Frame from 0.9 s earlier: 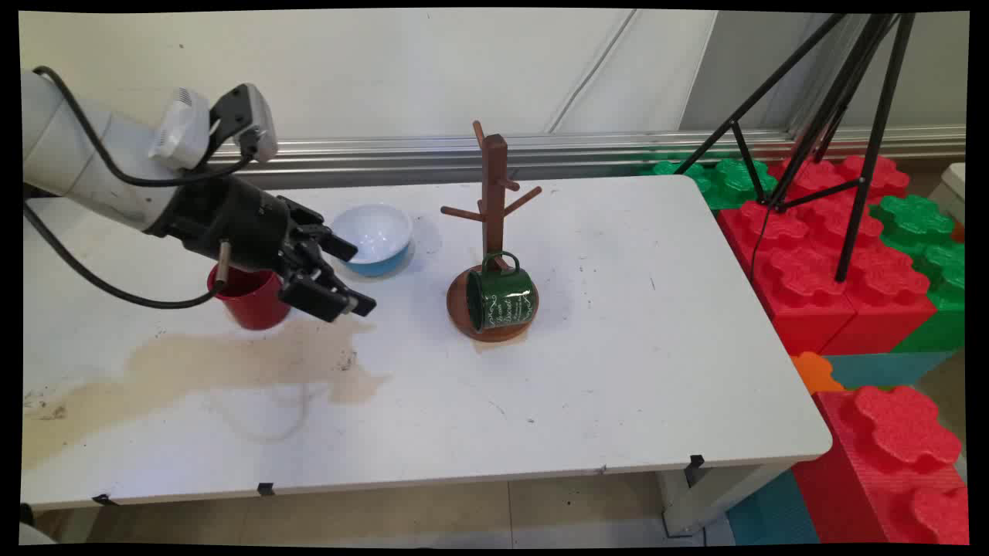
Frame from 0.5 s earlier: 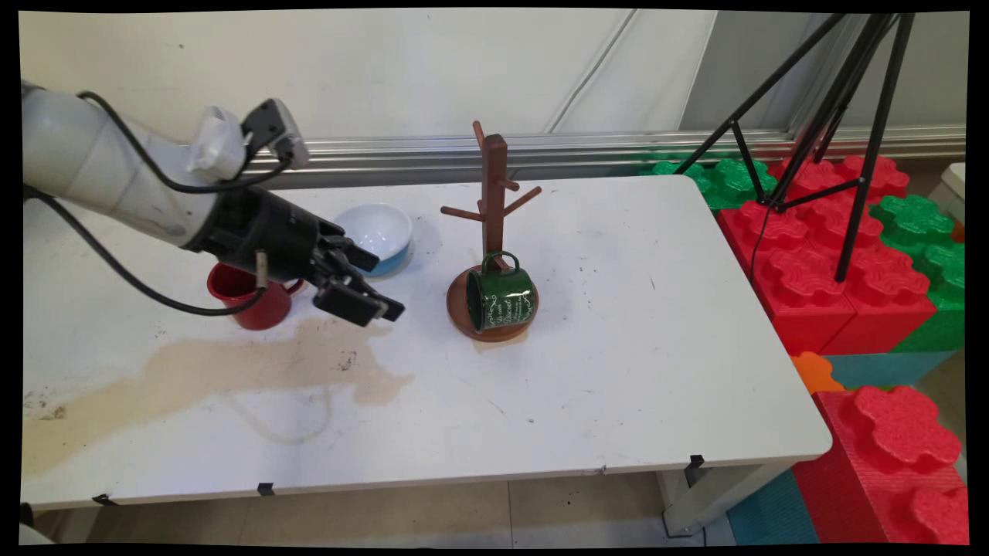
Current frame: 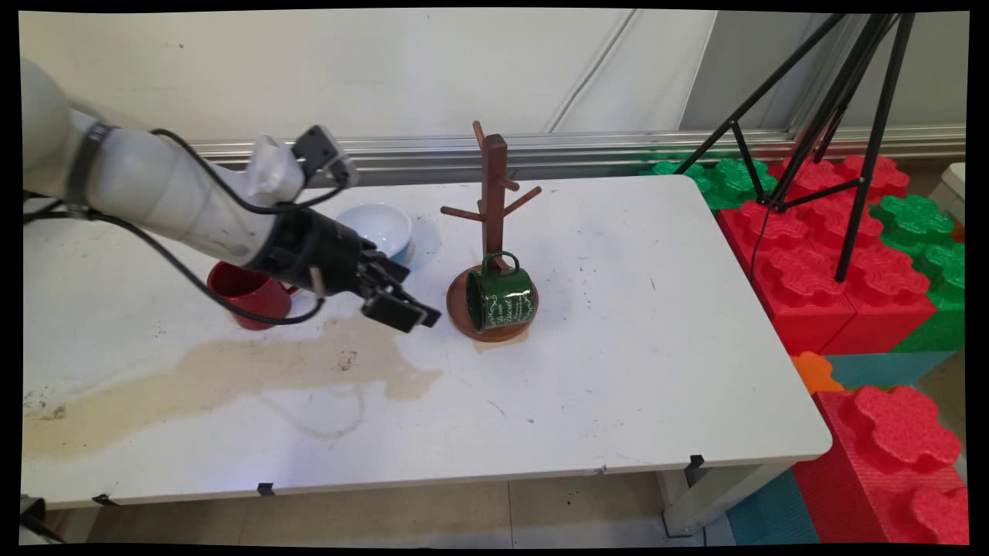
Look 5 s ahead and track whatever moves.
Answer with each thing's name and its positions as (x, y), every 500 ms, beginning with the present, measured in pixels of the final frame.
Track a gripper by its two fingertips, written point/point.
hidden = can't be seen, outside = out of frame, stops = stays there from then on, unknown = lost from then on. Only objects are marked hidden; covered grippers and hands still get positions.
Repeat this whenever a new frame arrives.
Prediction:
green mug with white print: (502, 297) (502, 297) (502, 297) (502, 297) (502, 297) (505, 296) (512, 294) (520, 293) (527, 290) (528, 299) (503, 312)
black robot gripper: (437, 318)/(408, 273) (476, 321)/(445, 279) (504, 325)/(474, 286) (518, 330)/(489, 291) (526, 328)/(499, 293) (529, 322)/(508, 296) (527, 314)/(515, 298) (528, 310)/(522, 301) (533, 310)/(527, 301) (532, 322)/(525, 313) (504, 337)/(499, 327)

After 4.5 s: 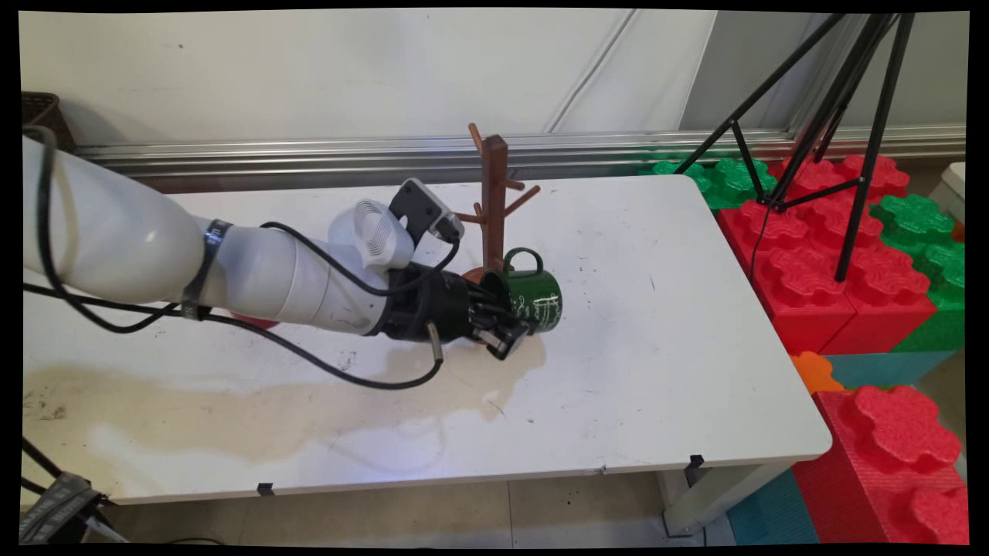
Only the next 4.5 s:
green mug with white print: (529, 300) (501, 313) (474, 327) (416, 324) (366, 310) (343, 295) (341, 289) (347, 294) (351, 300) (351, 306)
black robot gripper: (532, 323)/(525, 314) (502, 338)/(497, 328) (473, 353)/(468, 342) (409, 351)/(406, 340) (356, 334)/(354, 323) (333, 318)/(333, 308) (332, 310)/(332, 300) (339, 313)/(339, 304) (345, 319)/(345, 310) (349, 324)/(349, 315)

